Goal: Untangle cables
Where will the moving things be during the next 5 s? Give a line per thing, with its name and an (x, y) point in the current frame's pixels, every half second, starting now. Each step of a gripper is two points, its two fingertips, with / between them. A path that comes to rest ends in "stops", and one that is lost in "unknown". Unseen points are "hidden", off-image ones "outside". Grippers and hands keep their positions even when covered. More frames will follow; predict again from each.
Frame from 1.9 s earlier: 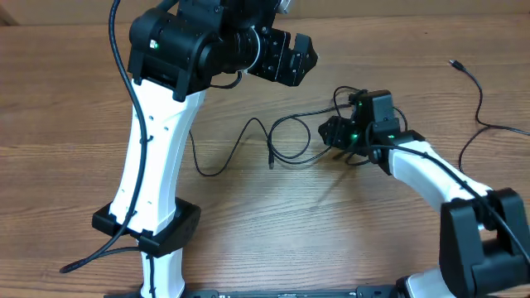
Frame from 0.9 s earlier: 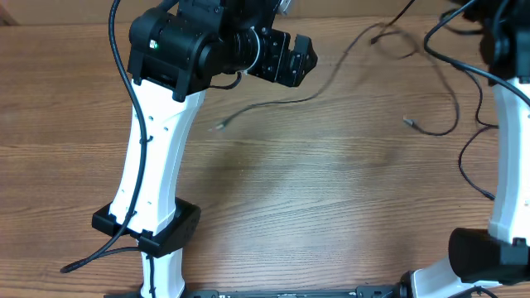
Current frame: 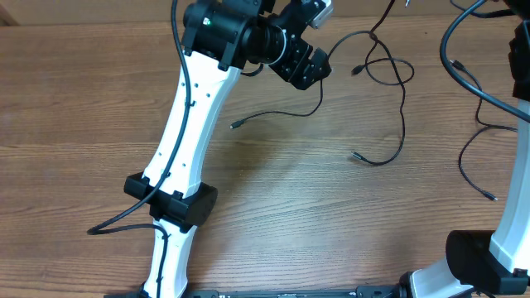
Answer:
black cable with dark plugs: (335, 80) (317, 84) (253, 73) (162, 69) (148, 78) (171, 80) (202, 82) (213, 83) (220, 83) (224, 85) (226, 89)
black cable with silver plugs: (391, 81) (373, 83) (318, 56) (239, 44) (401, 134) (446, 151) stops
robot's left gripper: (301, 49)/(330, 71) (324, 57)/(324, 57) (237, 27)/(238, 27) (128, 7)/(128, 7) (131, 6)/(131, 6) (150, 11)/(150, 11) (199, 22)/(199, 22) (205, 25)/(205, 25) stops
robot's right gripper: outside outside outside outside outside (436, 20)/(477, 41) (320, 113)/(356, 112) (316, 150)/(324, 150) (303, 160)/(329, 156) (312, 159)/(322, 158) (310, 163)/(320, 162)

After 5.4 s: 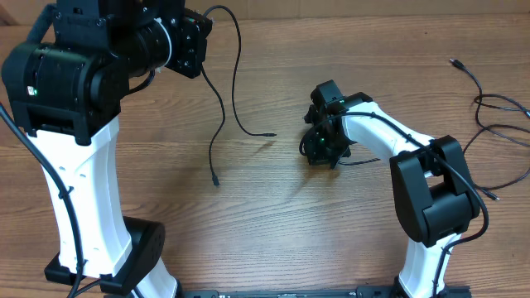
black cable with dark plugs: (229, 93) (215, 91) (225, 94) (220, 89) (225, 95) (237, 126) (260, 120) stops
black cable with silver plugs: (447, 149) (460, 141) (451, 132) (451, 132) (451, 132) (451, 132) (452, 133) (460, 137) (496, 123) (518, 132) (519, 145)
black cable with large USB plug: (486, 128) (486, 128) (486, 128) (486, 128) (486, 128) (486, 128) (486, 128) (487, 130) (493, 133) (496, 136) (497, 137)
robot's left gripper: (209, 26)/(210, 26) (209, 27)/(210, 27) (211, 27)/(212, 27) (211, 26)/(213, 27) (213, 29)/(214, 30) (225, 32)/(226, 33) (226, 29)/(245, 38) (243, 29)/(259, 36) (253, 32)/(268, 39) (253, 34)/(268, 41) (253, 62)/(259, 64)
robot's right gripper: (315, 162)/(316, 162) (346, 146)/(347, 146) (448, 101)/(452, 102) (401, 90)/(423, 97) (330, 104)/(343, 103) (331, 107)/(335, 107) (346, 104)/(348, 104) (358, 107)/(358, 107) (452, 116)/(452, 116) (473, 56)/(504, 75) (332, 55)/(370, 53)

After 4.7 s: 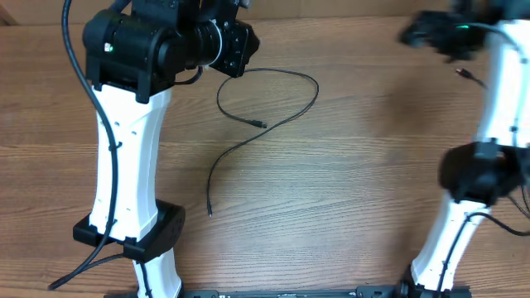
black cable with dark plugs: (260, 120) (260, 120) (260, 120) (260, 120) (260, 120) (278, 104) (353, 88) (445, 92) (460, 102) (475, 112) (484, 118)
robot's left gripper: (248, 43)/(257, 46) (268, 74)/(271, 75) (266, 79)/(270, 80) (187, 46)/(202, 45) (196, 47)/(211, 47) (195, 47)/(213, 47) (197, 48)/(217, 48) (212, 52)/(235, 53) (212, 51)/(239, 54) (162, 30)/(207, 25) (114, 59)/(182, 49)
robot's right gripper: (392, 39)/(428, 45) (322, 77)/(359, 75) (294, 97)/(326, 96) (293, 99)/(323, 98) (295, 85)/(323, 89) (311, 97)/(311, 97) (426, 28)/(426, 28) outside outside outside (438, 24)/(507, 30)

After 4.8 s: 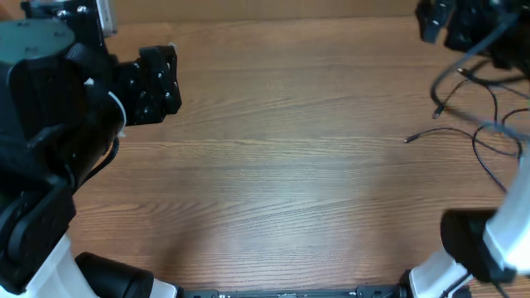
robot's left gripper: (122, 61)/(174, 53) (119, 57)/(184, 49) (156, 102)/(203, 99) (156, 140)/(206, 134) (160, 133)/(214, 125) (160, 133)/(214, 125) (154, 116)/(205, 95) (101, 108)/(140, 83) (60, 150)/(97, 125) (70, 175)/(102, 158) (81, 184)/(112, 163)
robot's right gripper: (421, 10)/(481, 19) (427, 76)/(494, 81) (374, 104)/(427, 106) (358, 116)/(408, 116) (358, 110)/(408, 110) stops

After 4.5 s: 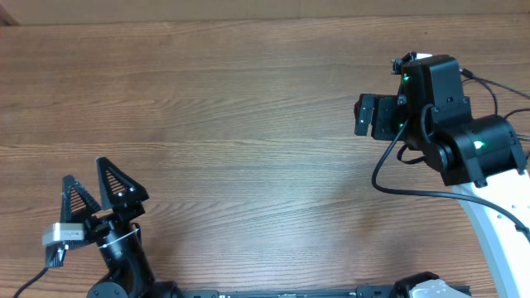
robot's left gripper: (70, 175)/(102, 158) (81, 184)/(112, 163) (109, 193)/(137, 169) stops
robot's right gripper: (358, 110)/(408, 110) (358, 110)/(408, 110) (358, 110)/(408, 110) (358, 110)/(408, 110) (358, 110)/(408, 110) (354, 98)/(403, 100) (388, 104)/(434, 108) (417, 139)/(462, 145) (425, 149)/(471, 152) (416, 153)/(462, 157) (390, 162)/(438, 160)

